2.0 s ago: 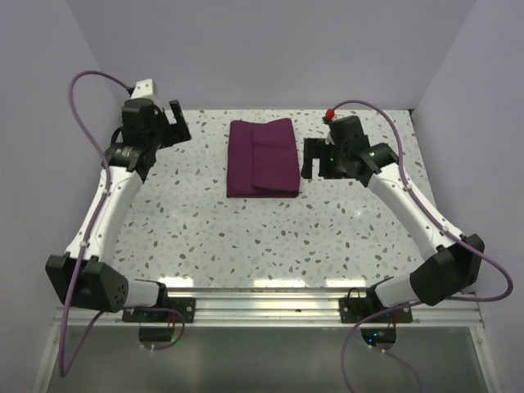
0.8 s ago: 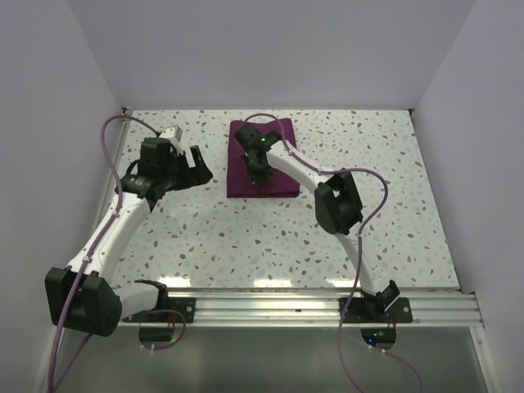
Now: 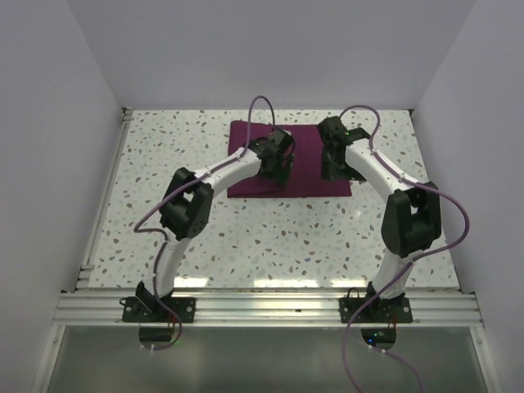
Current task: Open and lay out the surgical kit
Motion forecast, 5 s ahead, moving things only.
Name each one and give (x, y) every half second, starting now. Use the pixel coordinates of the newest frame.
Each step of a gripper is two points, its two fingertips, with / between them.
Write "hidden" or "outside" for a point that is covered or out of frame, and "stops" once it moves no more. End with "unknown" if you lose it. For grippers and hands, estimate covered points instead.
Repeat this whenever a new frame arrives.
purple cloth wrap: (289, 160) (289, 160) (263, 160) (255, 162) stops
robot's left gripper: (257, 174)/(280, 181) (265, 174)/(265, 174) (154, 174)/(182, 167) (162, 199)/(189, 192) (161, 201)/(188, 194) (161, 203)/(187, 196) (159, 201)/(186, 194) stops
robot's right gripper: (334, 180)/(360, 181) (333, 154)/(360, 157) (326, 131)/(347, 135) (328, 133)/(341, 138) (329, 133)/(337, 136) (334, 134)/(334, 134) (334, 132)/(334, 132) (334, 114)/(340, 117) (327, 128)/(336, 131) (331, 131)/(332, 132) (332, 131)/(332, 131)

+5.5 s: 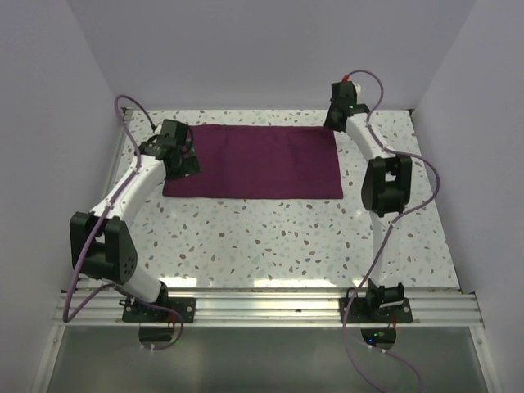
robot's left gripper: (162, 181)/(190, 173) (163, 159)/(191, 151) (169, 145)/(196, 137) (165, 165)/(193, 156) (165, 165)/(192, 157) (163, 159)/(192, 152) (165, 161)/(193, 154) (164, 159)/(192, 152) (165, 159)/(193, 153) (165, 153)/(193, 147) (165, 131)/(194, 124)
robot's right gripper: (331, 127)/(331, 127) (308, 194)/(308, 194) (313, 221)/(339, 222) (316, 165)/(336, 172) (308, 158)/(323, 166) (313, 154)/(327, 162) (313, 158)/(328, 167) (312, 155)/(325, 162) (318, 159)/(319, 160) (314, 158)/(314, 158) (315, 179)/(315, 179)

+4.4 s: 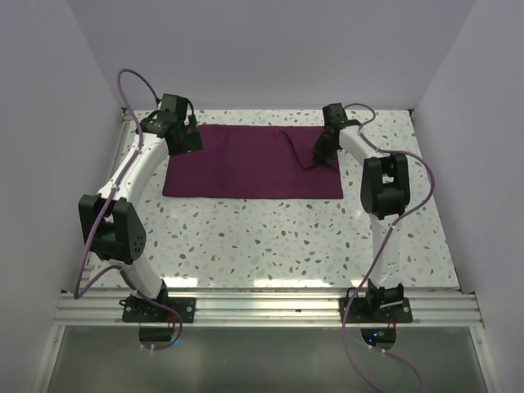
purple cloth wrap: (255, 162) (255, 163) (254, 204) (252, 209) stops
robot's left gripper: (165, 155)/(193, 149) (165, 133)/(194, 126) (168, 133)/(196, 125) (177, 151)/(204, 146) (221, 157)/(245, 159) (223, 166)/(244, 168) (225, 173)/(237, 175) (226, 173)/(238, 176) (231, 173)/(241, 176) (234, 176)/(244, 178) (238, 176)/(238, 176)
robot's right gripper: (315, 158)/(315, 158) (312, 169)/(312, 169) (333, 239)/(355, 246) (318, 205)/(345, 215) (306, 183)/(329, 191) (311, 194)/(332, 200) (313, 197)/(333, 203) (315, 201)/(334, 206) (315, 204)/(334, 209) stops

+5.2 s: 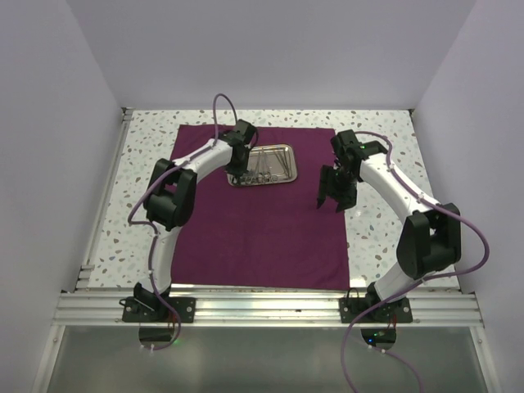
steel scalpel handle: hidden (240, 169) (234, 176) (216, 214) (215, 232) stops
robot's left gripper: (238, 176)/(238, 176) (241, 167)/(241, 167) (239, 170)/(239, 170) (216, 221)/(216, 221) (213, 196)/(240, 197) (240, 158)/(261, 161) (236, 150)/(255, 151) (244, 153)/(261, 154) (243, 150)/(261, 152) (245, 157)/(261, 159) (244, 157)/(258, 159)
robot's right gripper: (319, 206)/(336, 210) (320, 206)/(335, 210) (322, 207)/(336, 211) (319, 210)/(342, 215) (322, 214)/(350, 220) (322, 215)/(351, 221) (324, 219)/(353, 224) (324, 219)/(353, 224) (325, 225)/(354, 230) stops

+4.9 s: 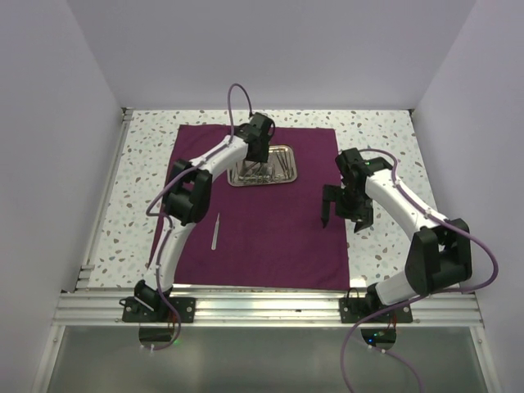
long steel scalpel handle: (252, 166) (245, 166) (242, 168) (244, 168) (227, 186) (215, 238) (218, 243) stops
robot's left gripper: (244, 158)/(260, 160) (234, 153)/(244, 154) (242, 155)/(242, 155) (246, 156)/(246, 156) (231, 174)/(231, 174) (211, 219)/(224, 220) (233, 174)/(243, 175) (234, 169)/(243, 169) (229, 170)/(237, 170) (231, 175)/(238, 175) (235, 181)/(239, 181)
robot's right gripper: (325, 226)/(354, 230) (325, 225)/(353, 230) (324, 224)/(353, 229) (324, 223)/(352, 228) (323, 221)/(352, 226) (325, 221)/(354, 226) (328, 226)/(357, 231) (331, 232)/(361, 236) stops

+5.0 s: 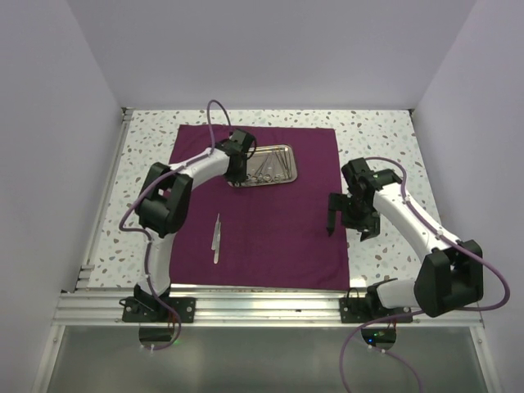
thin steel scalpel handle: (236, 173) (236, 173) (236, 173) (236, 173) (236, 173) (236, 173) (236, 173) (236, 173) (226, 180) hidden (206, 240)
robot's left gripper: (235, 181)/(239, 181) (236, 178)/(236, 178) (231, 172)/(231, 172) (210, 226)/(218, 227) (230, 178)/(241, 179) (228, 176)/(237, 177) (230, 179)/(238, 180) (235, 179)/(236, 179) (227, 181)/(228, 181) (213, 227)/(213, 227) (197, 234)/(222, 236)
robot's right gripper: (331, 234)/(360, 239) (330, 232)/(359, 237) (322, 212)/(351, 217) (299, 172)/(325, 178) (300, 190)/(327, 195) (306, 195)/(334, 200) (308, 197)/(336, 202) (309, 199)/(337, 203) (297, 187)/(323, 192) (267, 153)/(289, 161) (270, 154)/(287, 159)

